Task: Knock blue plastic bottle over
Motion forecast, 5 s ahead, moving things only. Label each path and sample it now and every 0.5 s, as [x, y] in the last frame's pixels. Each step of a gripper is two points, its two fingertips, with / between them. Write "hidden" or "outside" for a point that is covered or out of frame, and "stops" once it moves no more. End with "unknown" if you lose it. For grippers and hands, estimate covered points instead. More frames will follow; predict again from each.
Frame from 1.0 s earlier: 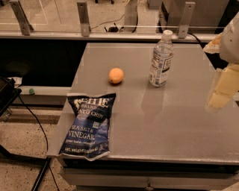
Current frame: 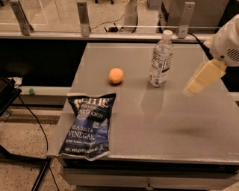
clear plastic water bottle: [161, 61] [161, 61] [161, 61] [161, 61] [161, 61] [161, 61] [161, 61] [161, 60] [161, 57] [160, 45] [153, 21]
robot gripper with yellow fingers: [187, 93]/[205, 43] [172, 86]/[198, 48] [157, 76]/[188, 44] [155, 61]/[191, 32] [154, 56]/[193, 28] [153, 62]/[190, 41] [152, 68]/[187, 51] [151, 66]/[177, 54] [152, 63]/[162, 56] [151, 53]/[161, 45] [144, 31]/[153, 22]

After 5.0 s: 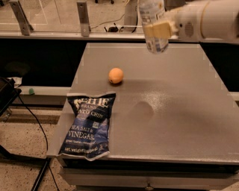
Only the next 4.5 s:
clear plastic water bottle: [153, 21] [156, 23] [159, 25] [164, 35] [174, 63] [179, 85] [173, 97] [171, 99] stops
robot gripper with yellow fingers: [144, 31]/[153, 22] [147, 33]/[155, 24] [150, 35]/[157, 25] [156, 44]/[162, 35] [166, 70]/[171, 60] [172, 92]/[176, 81] [168, 106]/[172, 93] [166, 109]/[172, 87] [167, 113]/[177, 64] [184, 105]/[191, 58]

